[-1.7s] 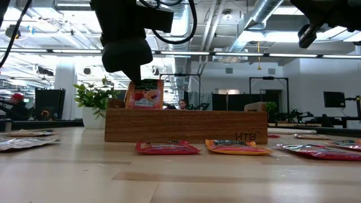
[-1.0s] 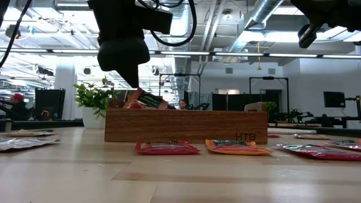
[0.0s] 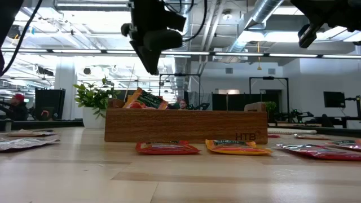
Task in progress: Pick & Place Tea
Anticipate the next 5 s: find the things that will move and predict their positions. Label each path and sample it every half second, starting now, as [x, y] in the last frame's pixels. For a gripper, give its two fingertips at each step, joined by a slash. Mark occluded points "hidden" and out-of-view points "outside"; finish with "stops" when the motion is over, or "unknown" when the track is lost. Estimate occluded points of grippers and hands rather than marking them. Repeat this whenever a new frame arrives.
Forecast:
robot's left gripper: [149, 72]/[152, 74] [148, 83]/[151, 85] [144, 91]/[147, 93] [142, 92]/[145, 94] [142, 92]/[146, 94] [136, 91]/[139, 93] [159, 58]/[161, 60] [183, 80]/[186, 80] [184, 99]/[188, 98] [179, 115]/[183, 114] [176, 130]/[181, 129]

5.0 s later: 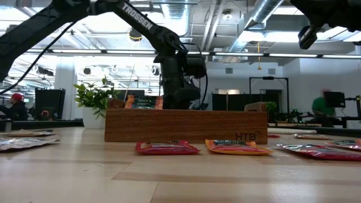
orange tea packet: hidden hidden hidden hidden hidden [176, 72] [163, 79] [149, 85] [142, 93] [141, 98] [140, 99]
robot's left gripper: [176, 130]/[181, 129] [174, 132]/[179, 132] [175, 132]/[177, 132] [183, 120]/[183, 120] [171, 85]/[171, 85] [179, 55]/[179, 55] [154, 52]/[154, 52] [143, 69]/[143, 69] [137, 79]/[137, 79] [136, 84]/[136, 84] [136, 84]/[136, 84]

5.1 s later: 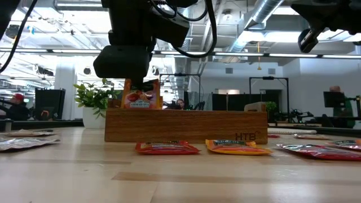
orange tea packet: [140, 99] [143, 112] stops
robot's left gripper: [136, 84]/[136, 84] [134, 83]/[132, 88] [130, 20]/[132, 20] [81, 26]/[85, 25] [74, 33]/[77, 33] [76, 32]/[78, 32] [78, 31]/[80, 31] stops
robot's right gripper: [291, 5]/[291, 5] [291, 5]/[291, 5] outside outside [335, 45]/[335, 45] outside/[349, 83] [357, 117]/[342, 118] outside/[346, 130] [360, 152]/[344, 149] [353, 143]/[347, 142] [348, 137]/[348, 137]

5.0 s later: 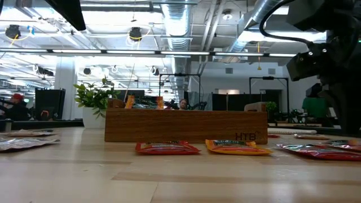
orange tea packet: [346, 145] [346, 146] [344, 146] [340, 143] [325, 126] [246, 45] [207, 1] [204, 2] [202, 4] [200, 2] [197, 0]
robot's left gripper: [80, 31]/[82, 31] [80, 31]/[82, 31] [80, 31]/[82, 31] [80, 31]/[82, 31] [94, 26]/[94, 25] [122, 13]/[122, 11] outside outside outside outside outside
robot's right gripper: [348, 137]/[348, 137] [353, 137]/[340, 137] [357, 155]/[349, 154] [347, 144]/[347, 144] [322, 108]/[322, 108] [249, 25]/[249, 25] outside outside outside outside outside

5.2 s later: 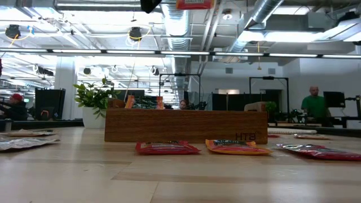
orange tea packet: [196, 0] [188, 7] [181, 15] [172, 27] [158, 58] [143, 90] [142, 97] [141, 105] [141, 107] [142, 107] [143, 116]
robot's left gripper: outside outside outside [162, 26]/[162, 26] [150, 66]/[150, 66] [141, 71]/[141, 71] [138, 78]/[138, 78] [138, 86]/[138, 86] [137, 89]/[137, 89] [138, 89]/[138, 88] [137, 84]/[139, 81]
robot's right gripper: outside outside outside [230, 7]/[229, 12] [237, 14]/[235, 17] [233, 10]/[232, 14] [232, 8]/[231, 13] [228, 4]/[228, 9] [228, 4]/[228, 9] [228, 4]/[228, 9] outside/[234, 4]

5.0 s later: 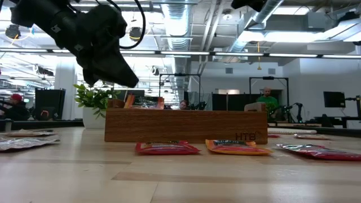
orange tea packet: [143, 114] [143, 114] [143, 114] [143, 114] [140, 114] [119, 114] stops
orange tea packet: [143, 115] [143, 115] [143, 115] [143, 115] [140, 115] [118, 115] stops
orange tea packet: [143, 116] [143, 116] [143, 116] [143, 116] [140, 116] [117, 116] stops
orange tea packet: [237, 147] [237, 147] [237, 147] [237, 147] [237, 147] [265, 152] [293, 158] [293, 158] [293, 152] [293, 155] [293, 160]
wooden tea box: [186, 124] [186, 124] [186, 124] [186, 124] [183, 124] [156, 123] stops
red tea packet: [323, 152] [323, 152] [323, 152] [323, 152] [323, 152] [325, 152] [337, 153] stops
robot's left gripper: [137, 84]/[139, 81] [122, 59]/[122, 54] [114, 68]/[114, 63] [112, 70]/[112, 66] [112, 70]/[112, 66] [112, 71]/[112, 66] [112, 70]/[112, 65] stops
robot's right gripper: outside/[234, 4] [270, 28]/[263, 36] [242, 94]/[238, 98] [225, 116]/[225, 119] [234, 145]/[233, 145] [264, 154]/[260, 154] [263, 117]/[259, 119] [278, 129]/[274, 128] [286, 150]/[282, 148] [288, 154]/[281, 151] [280, 146]/[273, 145]

